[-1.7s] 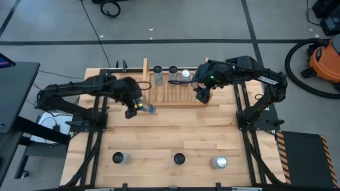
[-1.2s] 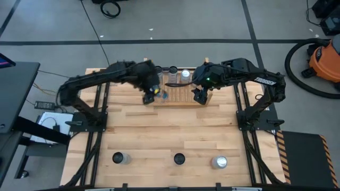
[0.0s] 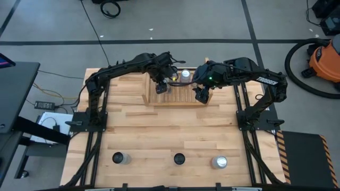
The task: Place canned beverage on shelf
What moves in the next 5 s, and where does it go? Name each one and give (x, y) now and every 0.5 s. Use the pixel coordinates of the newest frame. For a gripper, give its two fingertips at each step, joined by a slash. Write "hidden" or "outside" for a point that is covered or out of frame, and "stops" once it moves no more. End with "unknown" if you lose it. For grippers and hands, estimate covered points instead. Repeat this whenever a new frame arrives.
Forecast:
blue beverage can: (167, 86) (165, 89) (163, 92) (163, 93) (163, 93) (163, 93) (163, 93) (163, 93) (163, 93) (165, 93) (170, 90)
robot's left gripper: (163, 80)/(165, 88) (164, 83)/(165, 91) (163, 83)/(164, 91) (161, 74)/(163, 83) (152, 70)/(154, 79) stops
robot's right gripper: (193, 90)/(197, 79) (193, 90)/(197, 79) (193, 90)/(197, 79) (193, 91)/(197, 80) (177, 90)/(180, 79) (170, 88)/(173, 77) (165, 92)/(166, 82) (162, 93)/(163, 83) (161, 94)/(162, 84) (162, 93)/(163, 85) (169, 93)/(171, 85)

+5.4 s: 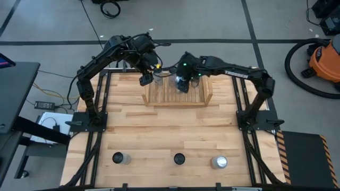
blue beverage can: (180, 84) (191, 88) (194, 89) stops
robot's right gripper: (177, 84)/(180, 77) (189, 87)/(193, 80) (194, 89)/(198, 83) (194, 90)/(199, 83) (193, 90)/(198, 83) (193, 90)/(199, 82) (190, 86)/(196, 78) (194, 87)/(202, 82) stops

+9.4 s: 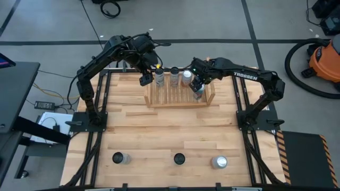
robot's left gripper: (151, 70)/(153, 79) (152, 71)/(154, 81) (153, 79)/(155, 89) (139, 84)/(141, 95) (137, 101)/(139, 111) (141, 101)/(144, 111) (141, 100)/(145, 109) (144, 97)/(149, 105) stops
robot's right gripper: (196, 85)/(203, 79) (202, 87)/(208, 79) (210, 96)/(217, 87) (215, 110)/(222, 102) (214, 123)/(218, 114) (210, 129)/(211, 119) (209, 135)/(209, 124) (211, 133)/(211, 122) (217, 134)/(218, 123) (220, 146)/(223, 137) (220, 163)/(222, 153)

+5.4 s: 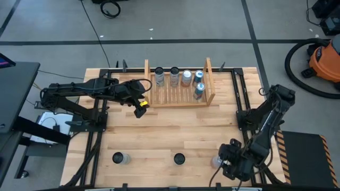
silver and orange can: (219, 162) (219, 162) (219, 162) (219, 163) (218, 163) (218, 163) (217, 163) (216, 163) (216, 163) (216, 163) (212, 158)
robot's right gripper: (221, 167)/(224, 156) (222, 168)/(224, 157) (222, 168)/(225, 156) (221, 168)/(224, 157) (222, 169)/(224, 157) (222, 170)/(224, 157) (220, 169)/(222, 156) (220, 169)/(221, 156) (217, 170)/(219, 155) (217, 169)/(219, 156) (214, 166)/(216, 154)

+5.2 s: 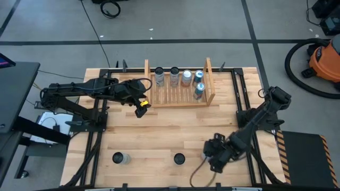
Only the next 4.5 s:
silver and orange can: (209, 155) (191, 128) (189, 103) (187, 93) (186, 92) stops
robot's left gripper: (146, 97)/(151, 105) (147, 99)/(150, 109) (145, 104)/(148, 115) stops
robot's right gripper: (209, 162)/(210, 150) (191, 134)/(193, 123) (188, 107)/(191, 97) (184, 94)/(188, 86) (186, 97)/(190, 89) (186, 95)/(189, 87) (186, 95)/(189, 86) (186, 94)/(190, 85) (186, 92)/(190, 84) (185, 92)/(190, 82)

